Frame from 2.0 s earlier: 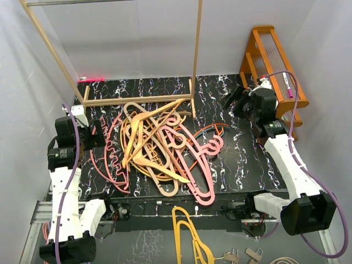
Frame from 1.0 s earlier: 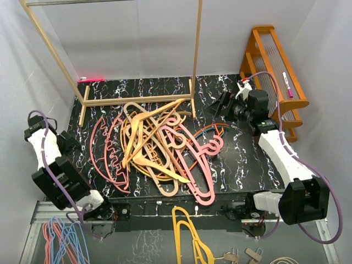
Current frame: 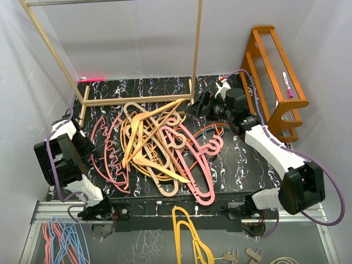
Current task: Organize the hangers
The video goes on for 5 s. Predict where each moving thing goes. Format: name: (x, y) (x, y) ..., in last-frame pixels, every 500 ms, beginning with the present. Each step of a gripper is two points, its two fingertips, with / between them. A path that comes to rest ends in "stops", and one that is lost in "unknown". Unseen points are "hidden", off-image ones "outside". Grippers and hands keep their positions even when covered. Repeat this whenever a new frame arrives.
pink hanger with wavy bar: (107, 154) (107, 155) (111, 143) (116, 130) (121, 121) (126, 125) (120, 128) (116, 127) (118, 125) (141, 116) (157, 120)
thin pink hanger with straight bar: (117, 152) (117, 151) (115, 151) (113, 150) (111, 150) stops
wooden hanger: (155, 153) (155, 153) (150, 158) (146, 162) (142, 166) stops
robot's left gripper: (91, 165)/(97, 161) (95, 167)/(96, 167) (86, 138)/(87, 138) (95, 123)/(96, 124) (102, 119)/(103, 119) (97, 114)/(98, 114) (101, 115)/(102, 116) (101, 111)/(102, 112) (98, 108)/(105, 117) (114, 120)/(123, 133) (121, 112)/(126, 124)
robot's right gripper: (186, 110)/(199, 113) (187, 109)/(201, 112) (186, 110)/(200, 111) (172, 120)/(182, 107) (168, 122)/(174, 104) (174, 129)/(180, 109) (161, 110)/(160, 89) (142, 137)/(142, 118) (140, 126)/(141, 125) (172, 123)/(172, 122) (184, 128)/(184, 126)

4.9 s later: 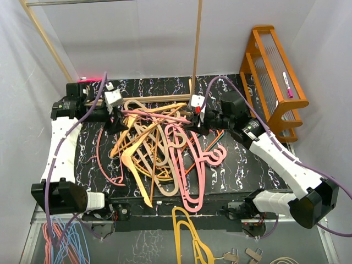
pink hanger with wavy bar: (157, 119) (157, 127) (157, 124) (156, 121) (118, 97) (74, 50) (64, 30) (69, 38) (72, 46) (72, 44) (68, 37)
wooden clothes rack with metal rail: (121, 57) (121, 57) (121, 57) (121, 57) (121, 57) (121, 57) (121, 50) stops
robot's left gripper: (124, 115)/(129, 127) (119, 114)/(121, 126) (125, 122)/(126, 134) (127, 131)/(127, 132) (99, 123)/(100, 124) (61, 88)/(63, 88) (54, 67)/(57, 67) (59, 70)/(61, 70) (61, 74)/(63, 75) (60, 73)/(63, 73) (55, 67)/(57, 68)
robot's right gripper: (182, 128)/(183, 126) (187, 131)/(187, 129) (187, 127)/(187, 125) (186, 130)/(189, 117) (196, 85)/(216, 72) (187, 100)/(204, 90) (187, 103)/(202, 92) (195, 81)/(214, 75) (197, 59)/(210, 49) (187, 65)/(194, 52) (181, 69)/(185, 59)

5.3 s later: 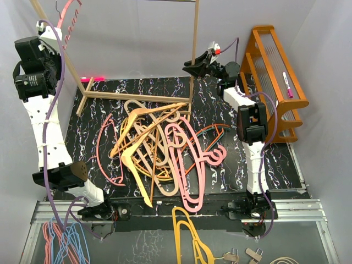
pink hanger with wavy bar: (67, 33) (68, 36) (60, 34) (62, 40) (59, 43) (56, 46) (54, 49) (51, 47) (47, 42) (43, 38) (45, 37)
thin pink hanger with straight bar: (109, 150) (109, 150) (109, 151) (107, 152) (103, 157) stops
wooden hanger: (143, 125) (143, 125) (143, 127) (143, 129) (139, 133) stops
wooden hanger: (142, 164) (142, 164) (140, 166) (138, 169) (135, 174) stops
beige plastic hanger: (152, 131) (152, 131) (152, 133) (152, 135) (147, 139) stops
beige plastic hanger: (159, 157) (159, 157) (158, 159) (158, 160) (155, 165) stops
thin yellow curved hangers: (146, 151) (146, 151) (146, 153) (145, 154) (142, 158) stops
wooden clothes rack with metal rail: (120, 52) (122, 54) (128, 58) (128, 59) (114, 64) (114, 65) (116, 64) (118, 64) stops
robot's left gripper: (52, 68)/(55, 68) (51, 68)/(53, 69) (47, 68)/(50, 68) (49, 72)/(52, 72) (43, 79)/(45, 79) (52, 92)/(54, 92) (43, 86)/(46, 86) (42, 78)/(45, 78) (38, 72)/(40, 72) (35, 69)/(37, 69) (37, 64)/(39, 64)
robot's right gripper: (183, 68)/(184, 64) (184, 72)/(185, 69) (190, 78)/(190, 74) (193, 79)/(193, 75) (181, 81)/(180, 77) (182, 79)/(182, 75) stops

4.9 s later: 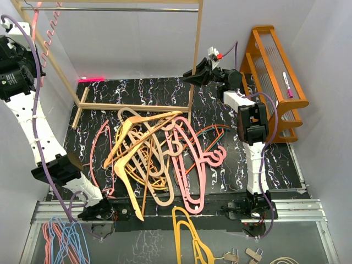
thin pink hanger with straight bar: (102, 158) (102, 158) (102, 158) (102, 158) (102, 158) (102, 158) (101, 159) (99, 159) (98, 158) (97, 149) (103, 147)
robot's left gripper: (37, 64)/(39, 64) (35, 62)/(38, 62) (27, 65)/(40, 66) outside/(25, 60) (73, 120)/(92, 126) (81, 139)/(98, 140) (87, 139)/(98, 140) (95, 139)/(99, 140) (94, 134)/(94, 135) (91, 117)/(92, 118) (112, 114)/(113, 115)
robot's right gripper: (184, 80)/(183, 76) (183, 80)/(183, 76) (184, 82)/(183, 77) (189, 92)/(190, 81) (196, 84)/(208, 76) (194, 116)/(212, 106) (198, 115)/(217, 104) (195, 115)/(214, 105) (177, 126)/(189, 111) (165, 127)/(171, 111) (138, 110)/(139, 98)

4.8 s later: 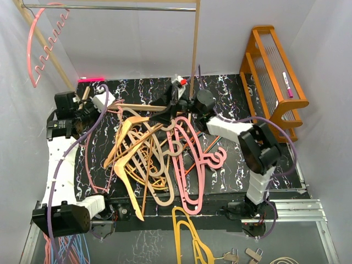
thin pink hanger with straight bar: (102, 147) (105, 147) (109, 146) (127, 141) (153, 131) (163, 128) (163, 124) (164, 120) (158, 112) (120, 104) (91, 87)
wooden hanger: (135, 174) (135, 174) (135, 174) (142, 168) (153, 157) (158, 152) stops
beige plastic hanger: (146, 140) (146, 140) (146, 140) (147, 138) (147, 134) stops
robot's left gripper: (103, 114)/(104, 115) (118, 115)/(119, 116) (119, 111)/(120, 112) (107, 88)/(125, 102) (112, 124)/(127, 136) (121, 134)/(129, 143) (132, 138)/(137, 147) (136, 145)/(137, 147) (127, 136)/(127, 137) (85, 125)/(86, 126) (44, 103)/(46, 104)
robot's right gripper: (149, 118)/(150, 104) (126, 111)/(128, 100) (125, 109)/(125, 107) (140, 113)/(141, 112) (177, 102)/(178, 101) (190, 102)/(191, 102) (192, 99)/(193, 98) (195, 96)/(196, 95) (196, 95)/(197, 94) (191, 109)/(200, 104) (190, 110)/(199, 103)

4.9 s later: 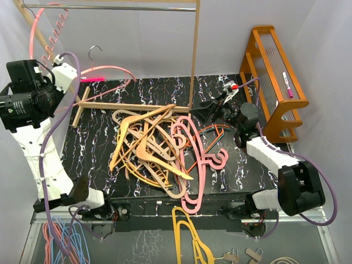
thin pink hanger with straight bar: (92, 90) (83, 69) (65, 55) (61, 44) (64, 41) (66, 38) (67, 36) (62, 37) (53, 44) (54, 45) (57, 45)
robot's left gripper: (45, 104)/(48, 105) (41, 95)/(43, 96) (26, 97)/(28, 97) (23, 83)/(26, 83) (27, 77)/(30, 77) (29, 72)/(32, 72) (32, 70)/(35, 70) (14, 68)/(46, 68) (85, 97)/(105, 108) (114, 145)/(124, 146) (111, 151)/(122, 153)
robot's right gripper: (190, 109)/(200, 103) (189, 109)/(198, 102) (188, 110)/(197, 102) (187, 111)/(195, 103) (187, 112)/(194, 104) (186, 112)/(194, 104) (186, 113)/(193, 104) (186, 115)/(194, 107) (192, 122)/(207, 116) (195, 126)/(211, 120) (197, 123)/(213, 119)

